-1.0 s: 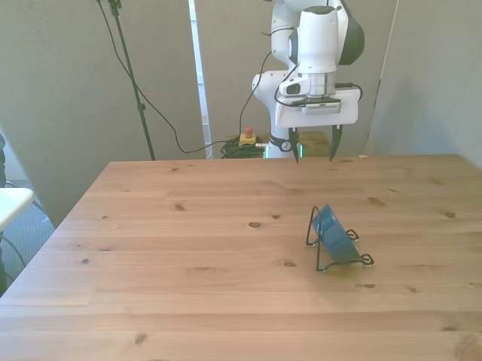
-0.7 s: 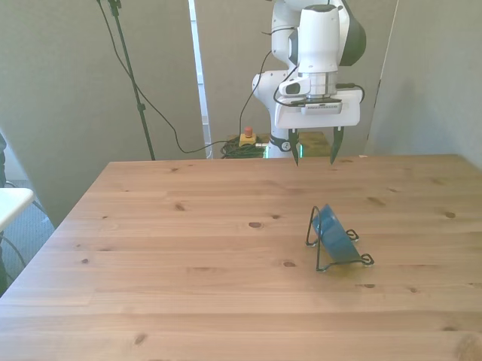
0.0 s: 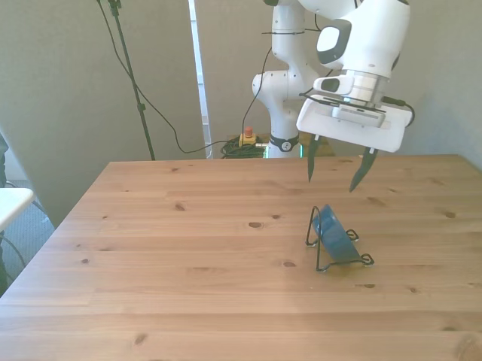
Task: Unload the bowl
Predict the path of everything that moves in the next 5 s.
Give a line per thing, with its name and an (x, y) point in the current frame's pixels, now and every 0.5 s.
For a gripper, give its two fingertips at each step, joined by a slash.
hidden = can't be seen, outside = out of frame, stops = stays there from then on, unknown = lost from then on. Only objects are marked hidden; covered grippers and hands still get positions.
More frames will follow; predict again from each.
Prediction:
blue bowl: (336, 236) (336, 236) (336, 236) (336, 236) (336, 236) (336, 236) (336, 236) (346, 229) (378, 217) (356, 210) (334, 203)
gripper: (311, 178)/(349, 188) (317, 187)/(354, 202) (313, 194)/(348, 215) (311, 198)/(345, 221) (311, 198)/(343, 222) (312, 206)/(331, 221) (318, 209)/(324, 214) (321, 206)/(321, 206) (370, 187)/(370, 187) (321, 157)/(321, 157) (302, 177)/(302, 177)

